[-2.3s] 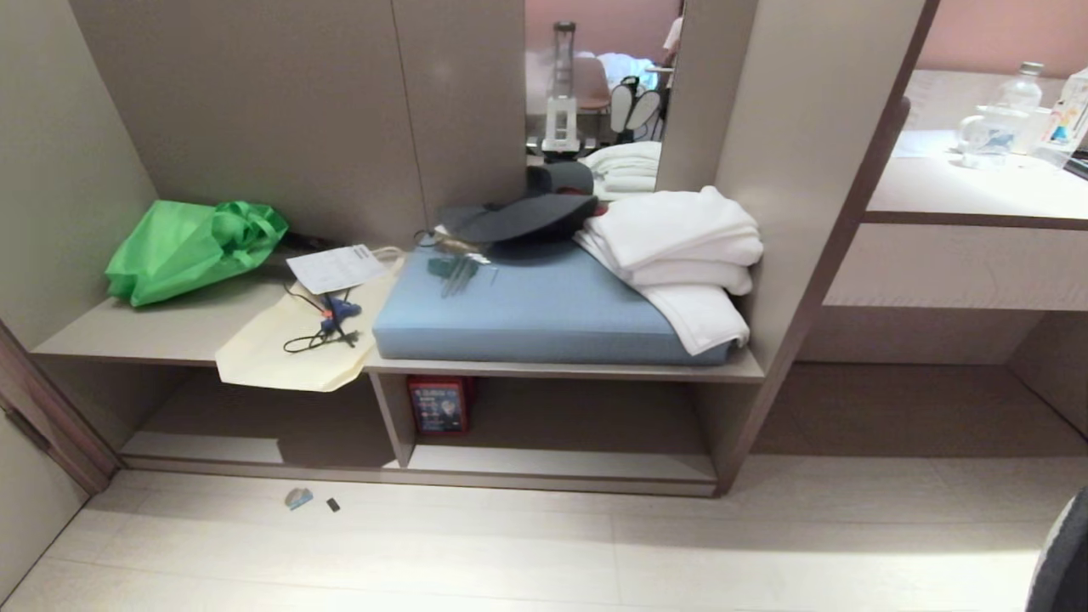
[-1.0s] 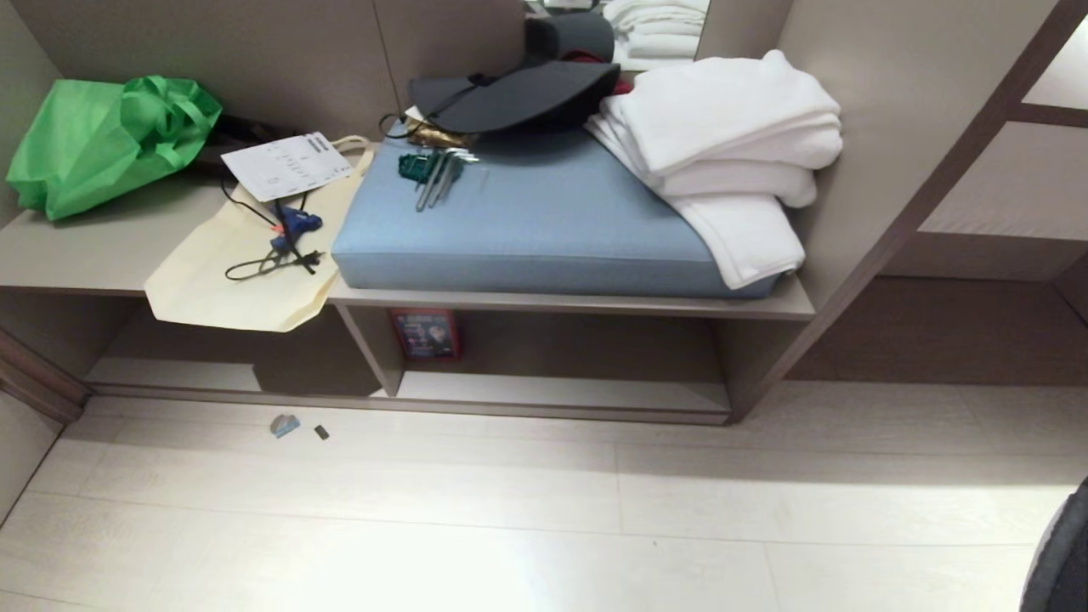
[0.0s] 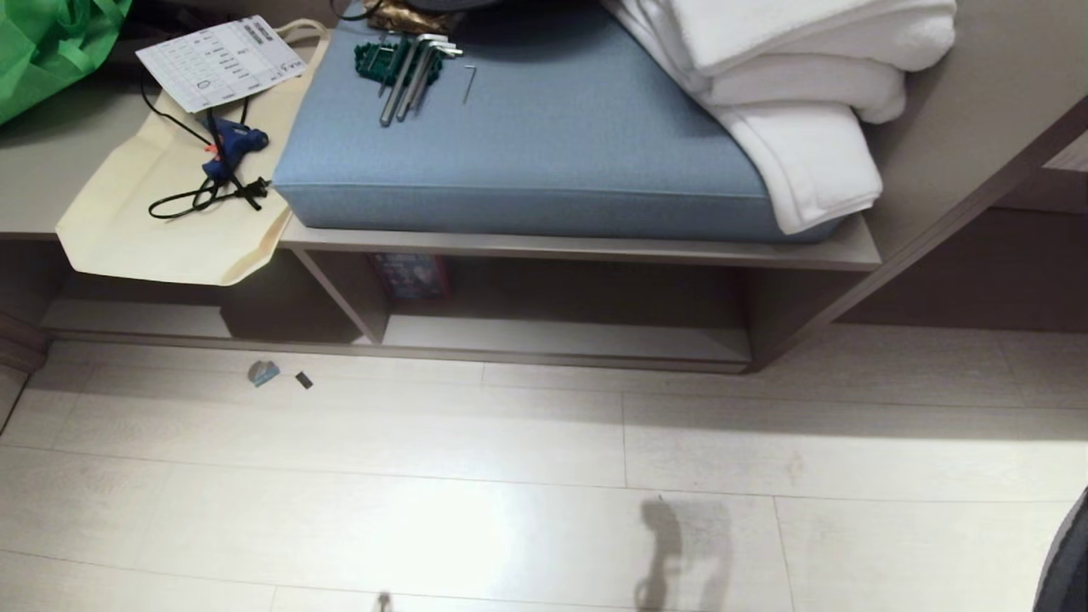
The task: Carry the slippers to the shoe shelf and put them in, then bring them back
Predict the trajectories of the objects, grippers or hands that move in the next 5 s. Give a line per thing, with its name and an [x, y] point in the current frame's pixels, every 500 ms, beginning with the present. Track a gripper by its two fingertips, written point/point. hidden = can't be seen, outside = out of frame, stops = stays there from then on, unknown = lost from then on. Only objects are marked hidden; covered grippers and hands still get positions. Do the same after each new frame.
dark slipper: [1071, 570] [1071, 569] [1071, 568] [1071, 567] [1071, 567] [1071, 565] [1071, 563] [1071, 561] [1081, 531] [991, 402] [917, 291]
dark slipper: hidden hidden hidden hidden hidden hidden hidden hidden hidden [1015, 320] [985, 268]
robot's right gripper: outside outside outside outside outside outside outside outside outside [1030, 408]/[1034, 407] [920, 240]/[923, 240]

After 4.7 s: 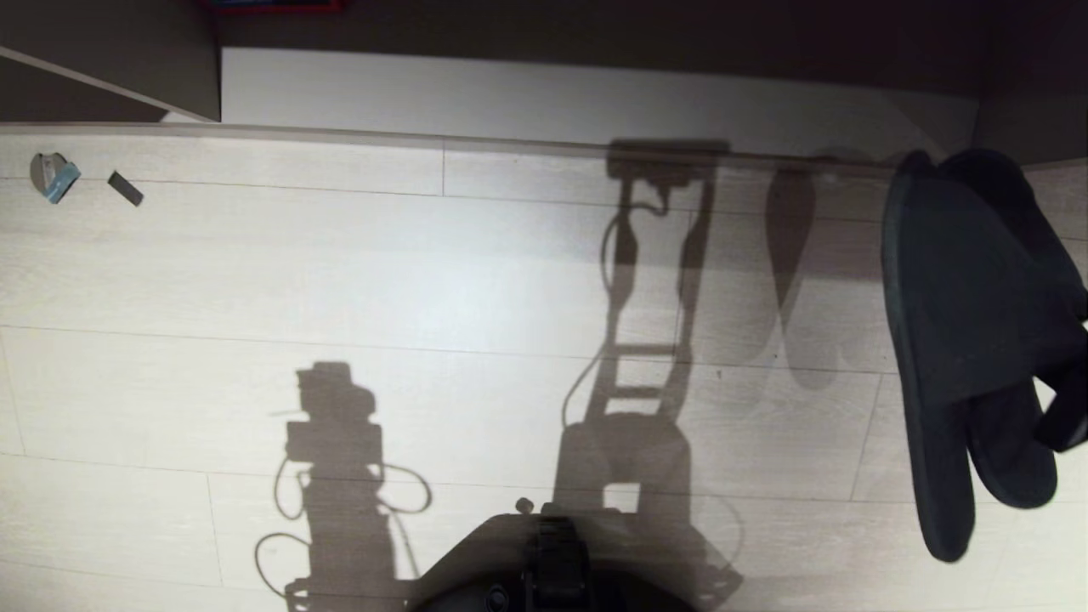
dark slipper: [949, 348] [902, 263] [855, 177] [835, 100] [821, 58] [811, 57] stops
dark slipper: [1015, 320] [970, 242] [925, 165] [904, 86] [891, 42] [899, 36] stops
robot's right gripper: [977, 327]/[981, 326] [905, 229]/[908, 228] [897, 142]/[901, 142] [893, 40]/[896, 40] outside [853, 2]/outside [823, 23]/[895, 10] [832, 59]/[923, 40] [874, 110]/[979, 85] [953, 244]/[1028, 216] outside

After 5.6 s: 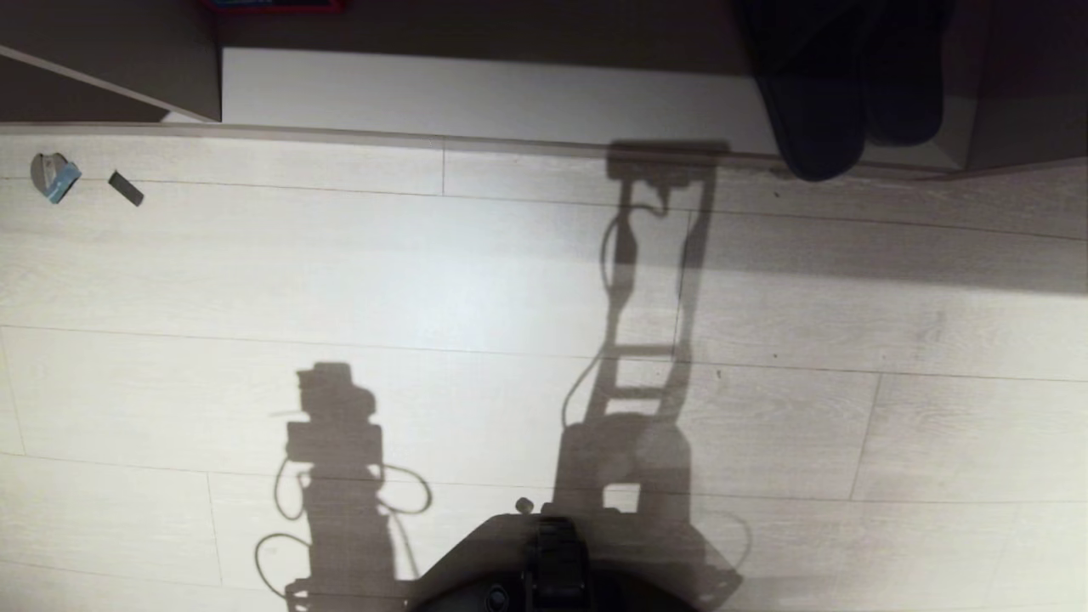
dark slipper: [808, 58] [780, 87] [753, 116] [726, 146] [702, 187] [683, 228] [672, 259] [662, 289] [651, 320] [644, 349] [637, 376]
dark slipper: [903, 34] [867, 64] [832, 94] [797, 125] [763, 170] [738, 213] [722, 245] [706, 275] [690, 306] [680, 336] [671, 365]

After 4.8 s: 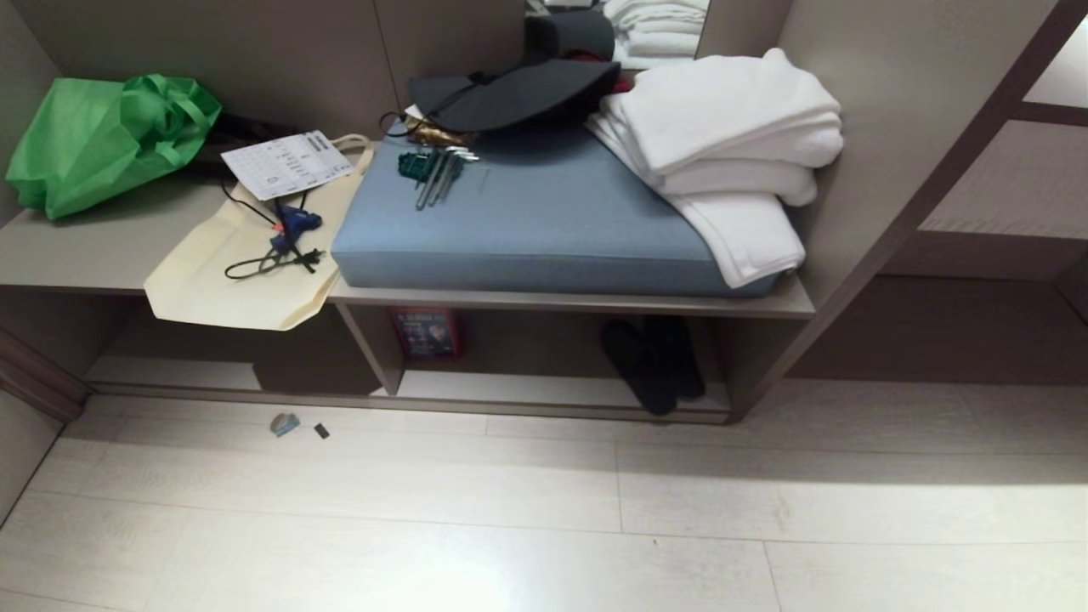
dark slipper: [639, 365] [634, 393] [631, 421] [629, 445] [629, 461] [629, 461] [630, 462] [632, 466] [634, 470] [635, 451] [638, 424]
dark slipper: [673, 354] [668, 382] [663, 410] [661, 434] [660, 449] [660, 449] [660, 450] [662, 454] [664, 458] [667, 439] [671, 412]

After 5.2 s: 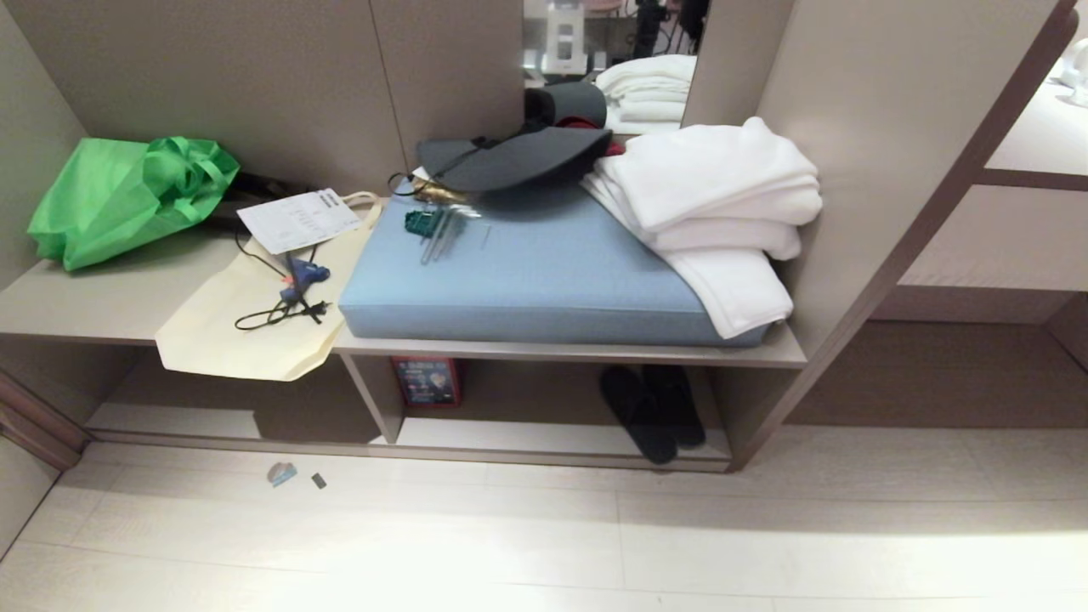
dark slipper: [639, 413] [644, 386] [649, 359] [655, 333] [664, 305] [676, 276] [692, 245] [711, 212] [736, 176] [760, 147] [770, 136]
dark slipper: [673, 401] [681, 374] [690, 346] [699, 318] [712, 289] [729, 260] [749, 227] [775, 192] [811, 154] [845, 123] [857, 112]

